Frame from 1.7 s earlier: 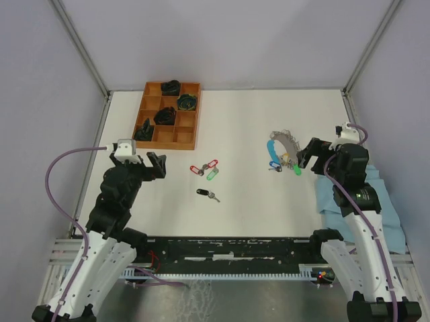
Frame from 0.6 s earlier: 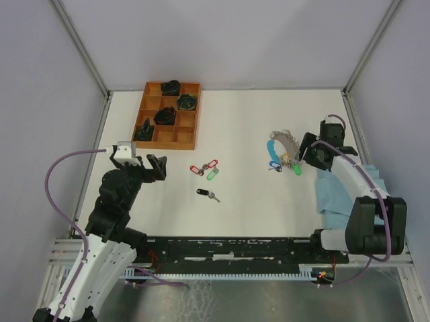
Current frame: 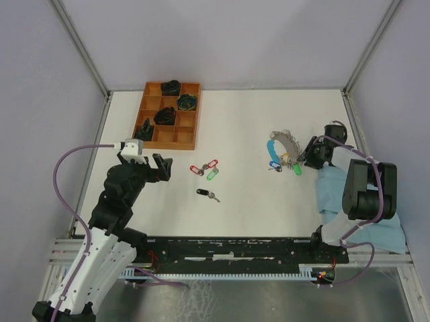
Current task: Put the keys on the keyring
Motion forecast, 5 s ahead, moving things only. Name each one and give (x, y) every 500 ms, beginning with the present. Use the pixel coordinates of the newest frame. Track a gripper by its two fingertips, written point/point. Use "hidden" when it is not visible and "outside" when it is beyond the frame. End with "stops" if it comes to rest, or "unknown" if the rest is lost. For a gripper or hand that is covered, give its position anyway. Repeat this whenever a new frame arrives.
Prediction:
large keyring with blue handle: (284, 150) (271, 151) (259, 152) (247, 153) (243, 164) (239, 175) (238, 177) stops
robot's left gripper: (149, 158)/(171, 159) (167, 161)/(186, 161) (188, 170)/(203, 169) (207, 168)/(221, 168) (213, 159)/(226, 160) (207, 149)/(222, 158) (220, 150)/(229, 167) (232, 153)/(234, 171) (239, 167)/(239, 177) (239, 175)/(239, 176) (237, 174)/(237, 176)
robot's right gripper: (298, 159)/(305, 163) (292, 163)/(292, 163) (272, 158)/(272, 158) (254, 150)/(254, 150) (259, 154)/(259, 154) (247, 164)/(247, 164) (246, 163)/(246, 163) (245, 170)/(245, 170) (245, 169)/(245, 169) (245, 169)/(245, 164) (249, 161)/(260, 146)

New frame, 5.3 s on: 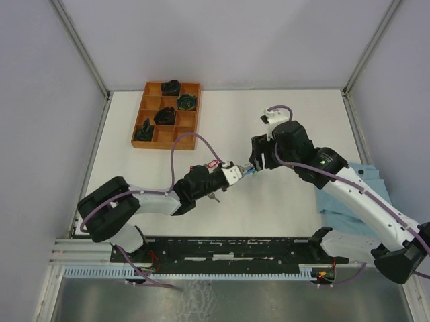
robot's right gripper: (251, 159)/(267, 153) (254, 159)/(268, 159) (250, 169)/(257, 169) (248, 168)/(254, 169) (249, 168)/(256, 168) (256, 166)/(261, 166) (255, 174)/(257, 174) (253, 172)/(254, 171) (251, 171)/(253, 171) (250, 170)/(251, 170) (248, 171)/(248, 171)

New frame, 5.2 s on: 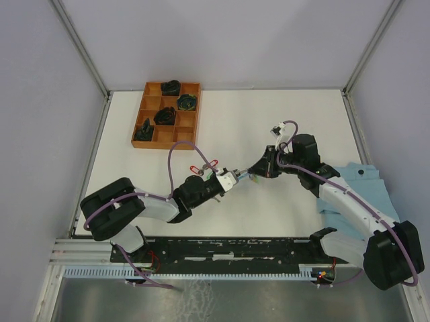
robot's left gripper: (239, 172)/(240, 173) (238, 173)/(239, 174) (237, 173)/(238, 174) (237, 172)/(238, 173) (238, 171)/(239, 172) (237, 173)/(238, 174) (236, 169)/(242, 178) (227, 160)/(232, 168) (238, 164)/(239, 169) (239, 165)/(240, 170) (240, 170)/(240, 170)
robot's right gripper: (249, 170)/(249, 170) (251, 174)/(253, 173) (253, 170)/(255, 170) (252, 167)/(253, 167) (250, 167)/(250, 167) (252, 167)/(252, 167) (255, 163)/(255, 163) (249, 162)/(249, 162) (243, 164)/(243, 164) (241, 167)/(241, 167) (241, 169)/(241, 169)

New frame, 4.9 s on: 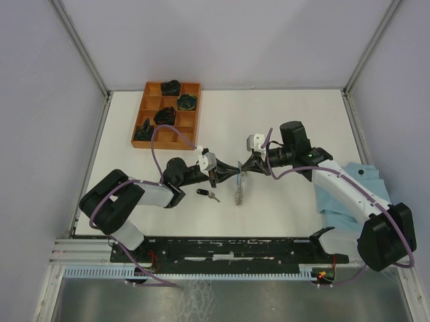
large keyring with blue handle: (240, 184) (239, 184) (235, 183) (232, 184) (232, 186) stops
robot's left gripper: (240, 170)/(240, 170) (240, 170)/(240, 170) (233, 166)/(233, 166) (230, 169)/(230, 169) (231, 169)/(231, 169) (231, 169)/(231, 169) (231, 170)/(231, 170) (227, 168)/(229, 173) (229, 166)/(231, 170) (231, 169)/(231, 170) (232, 170)/(232, 170)
robot's right gripper: (241, 169)/(241, 169) (241, 169)/(241, 169) (243, 167)/(243, 163) (237, 164)/(237, 159) (234, 169)/(233, 164) (232, 168)/(232, 168) stops

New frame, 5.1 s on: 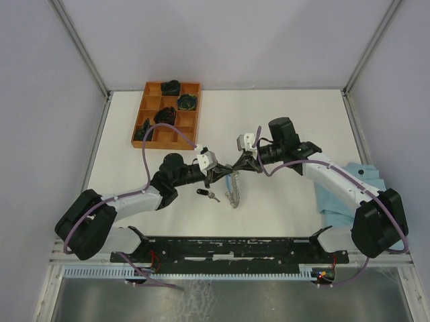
robot's right gripper: (232, 168)/(232, 168) (237, 168)/(237, 162) (239, 175)/(238, 166) (239, 183)/(238, 177) (243, 184)/(243, 177) (241, 175)/(244, 169) (237, 172)/(241, 166) (233, 177)/(235, 169) (240, 176)/(243, 168) (239, 170)/(243, 162) (233, 178)/(235, 168)

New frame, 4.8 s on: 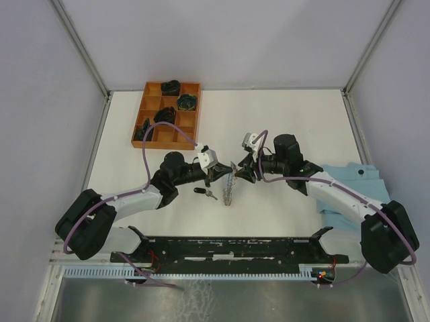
large keyring with blue handle: (230, 184) (230, 185) (230, 186) (230, 186) (230, 186) (231, 185) (233, 183) (241, 191) (245, 197) stops
robot's left gripper: (233, 170)/(233, 170) (232, 169)/(232, 169) (233, 170)/(233, 170) (232, 170)/(232, 170) (232, 171)/(232, 171) (231, 170)/(231, 170) (219, 158)/(224, 168) (200, 162)/(215, 171) (194, 174)/(210, 180) (200, 186)/(214, 186) (203, 179)/(214, 178)
robot's right gripper: (235, 174)/(238, 166) (237, 180)/(239, 170) (237, 168)/(239, 160) (235, 171)/(235, 165) (233, 169)/(233, 168) (232, 169)/(232, 169) (234, 167)/(234, 167) (245, 174)/(245, 174) (247, 179)/(247, 179) (250, 179)/(250, 179) (252, 177)/(252, 177)

